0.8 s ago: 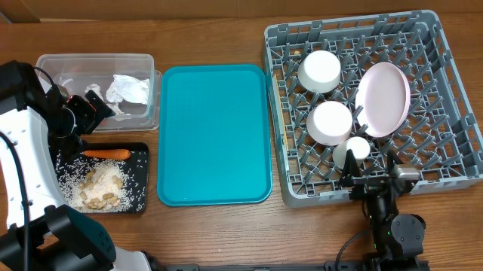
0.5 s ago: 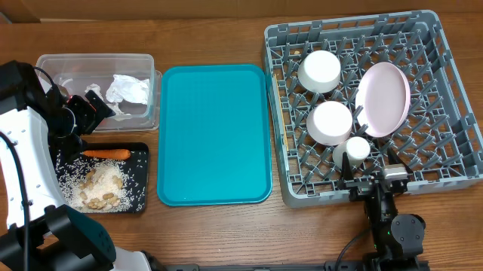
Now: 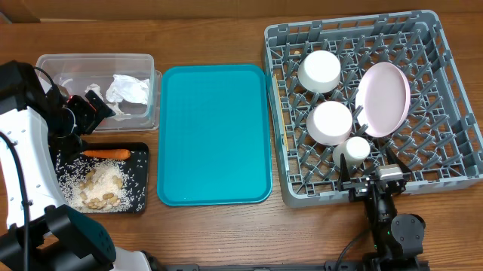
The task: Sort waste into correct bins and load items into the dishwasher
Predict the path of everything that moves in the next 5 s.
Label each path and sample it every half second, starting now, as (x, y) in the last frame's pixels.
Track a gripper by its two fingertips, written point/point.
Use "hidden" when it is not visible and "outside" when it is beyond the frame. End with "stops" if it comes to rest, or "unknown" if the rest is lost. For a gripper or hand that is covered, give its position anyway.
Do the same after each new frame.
left gripper: (55, 85)/(91, 91) (55, 85)/(91, 91) (57, 82)/(93, 89) (85, 72)/(126, 84) (127, 143)/(186, 148) (144, 137)/(188, 142) (140, 151)/(186, 149) (135, 156)/(181, 155) (127, 158)/(171, 158) stops

